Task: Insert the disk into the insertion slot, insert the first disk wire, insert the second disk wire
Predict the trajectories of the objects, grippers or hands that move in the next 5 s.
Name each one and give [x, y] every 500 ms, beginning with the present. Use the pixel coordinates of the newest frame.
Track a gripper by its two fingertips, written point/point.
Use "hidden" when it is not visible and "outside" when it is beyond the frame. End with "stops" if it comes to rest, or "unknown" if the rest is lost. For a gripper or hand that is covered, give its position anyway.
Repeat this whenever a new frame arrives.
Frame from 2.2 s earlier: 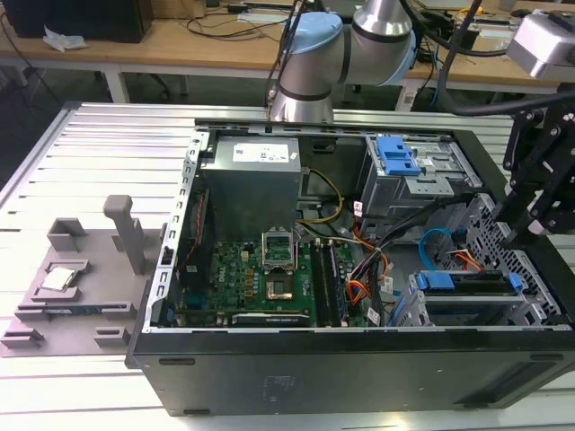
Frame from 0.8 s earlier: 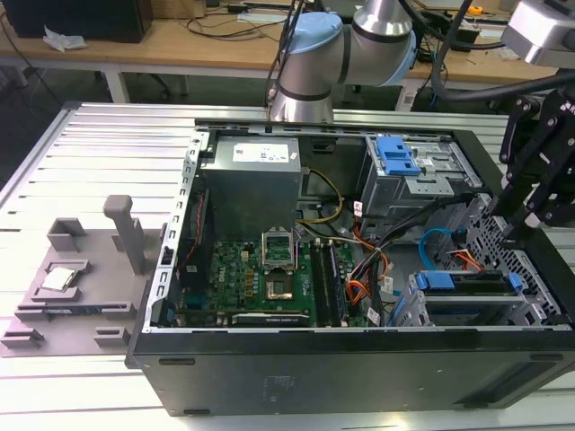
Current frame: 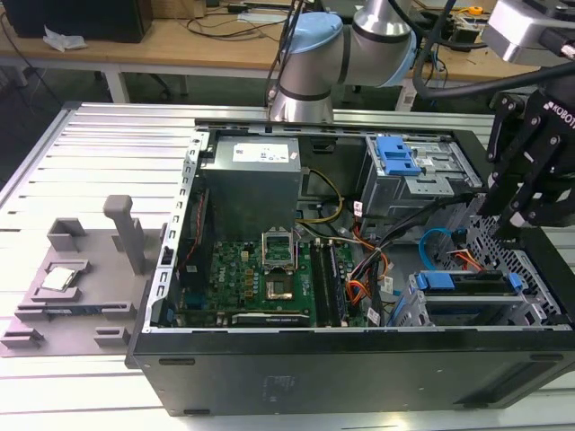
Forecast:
gripper: [484, 211]/[496, 232] [478, 207]/[490, 228] [473, 207]/[485, 227] [466, 212]/[477, 232] [455, 214]/[465, 234] [449, 218]/[458, 237] [445, 221]/[456, 240] [445, 222]/[455, 239] [450, 230]/[450, 231] [451, 236]/[452, 236] [457, 251]/[458, 252]

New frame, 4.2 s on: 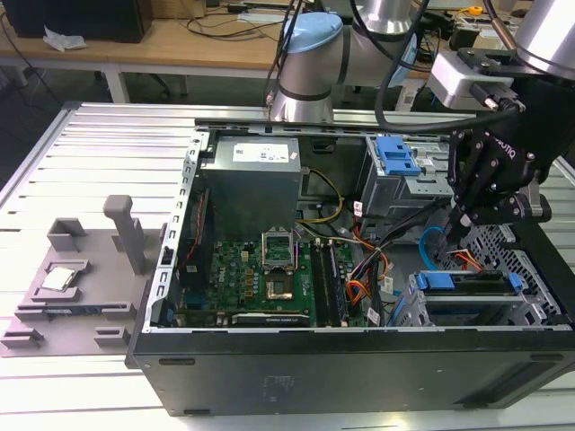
blue SATA cable: [435, 243] [437, 246] [439, 249] [442, 252] [444, 252] [445, 252] stops
gripper: [450, 230]/[450, 231] [454, 244]/[454, 244] [460, 256]/[461, 256] [470, 262]/[470, 263] [473, 266]/[473, 266] [474, 268]/[474, 269] [474, 269]/[475, 269] [474, 270]/[474, 270] [472, 272]/[472, 273] [472, 272]/[472, 273] [476, 263]/[478, 269]

